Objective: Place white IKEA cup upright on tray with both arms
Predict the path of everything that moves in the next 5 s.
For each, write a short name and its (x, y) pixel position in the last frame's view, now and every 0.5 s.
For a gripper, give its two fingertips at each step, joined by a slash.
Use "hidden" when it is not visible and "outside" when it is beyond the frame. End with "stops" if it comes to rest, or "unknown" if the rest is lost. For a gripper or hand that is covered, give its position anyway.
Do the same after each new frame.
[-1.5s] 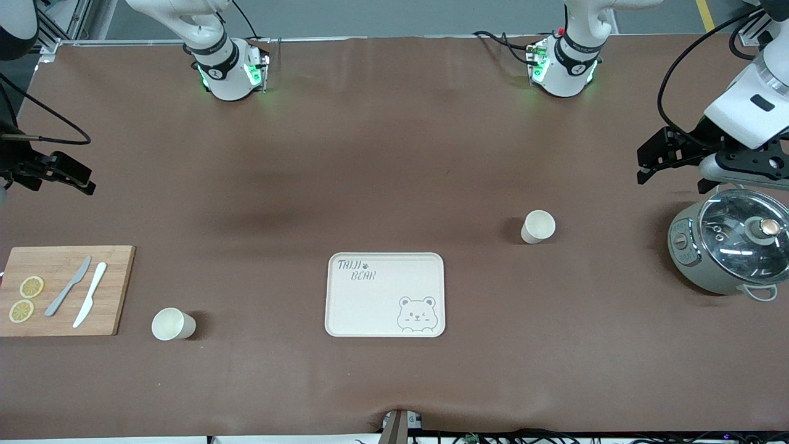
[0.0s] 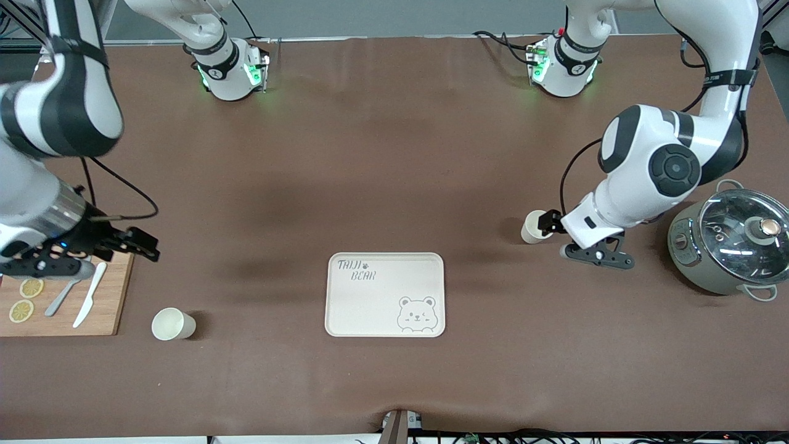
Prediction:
white cup: (173, 324) (173, 324) (173, 324) (174, 324) (176, 324) (183, 327) (218, 325) (277, 309) hidden hidden hidden
white cup: (538, 227) (538, 227) (538, 227) (538, 227) (538, 227) (539, 227) (533, 233) (508, 249) (469, 277) (437, 296) (415, 303)
robot's left gripper: (545, 233)/(583, 240) (544, 213)/(581, 221) (541, 214)/(576, 221) (542, 222)/(575, 230) (536, 228)/(568, 235) (543, 231)/(557, 234) (551, 239)/(552, 239) (525, 253)/(526, 253) (471, 282)/(472, 281) (440, 306)/(441, 306) (425, 305)/(426, 305)
robot's right gripper: (113, 257)/(155, 257) (151, 294)/(189, 293) (168, 311)/(204, 309) (173, 320)/(207, 316) (183, 322)/(196, 319) (187, 329)/(188, 329) (228, 325)/(229, 325) (287, 310)/(288, 310) (343, 292)/(344, 292) (357, 288)/(358, 288) (347, 286)/(368, 291)

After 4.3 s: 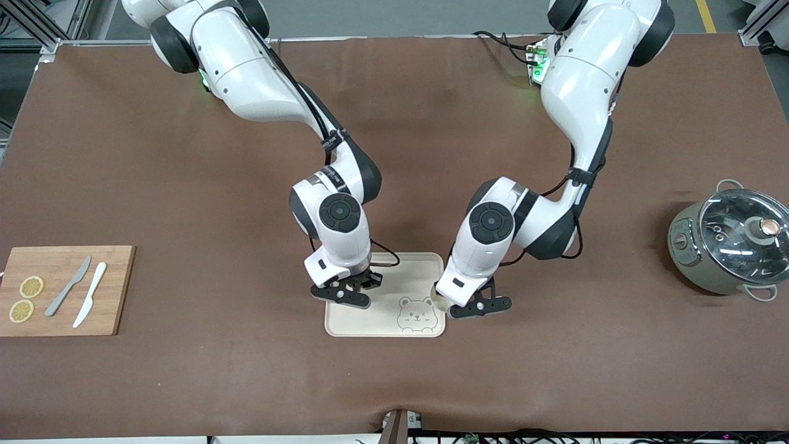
white cup: (449, 292) (415, 303) stops
robot's left gripper: (455, 298)/(456, 298) (426, 306)/(427, 305) (425, 304)/(426, 304) (422, 302)/(424, 301) (421, 301)/(444, 296) (525, 326)/(567, 319) (598, 328)/(642, 328) (636, 253)/(690, 255) (644, 185)/(702, 190) (657, 140)/(717, 144) (665, 133)/(724, 137)
robot's right gripper: (357, 288)/(358, 288) (352, 287)/(364, 289) (334, 284)/(367, 292) (279, 292)/(317, 298) (193, 302)/(236, 305) (129, 293)/(175, 295) (73, 259)/(122, 260) (57, 215)/(105, 215) (55, 186)/(103, 185) (47, 180)/(96, 179) (41, 178)/(92, 177)

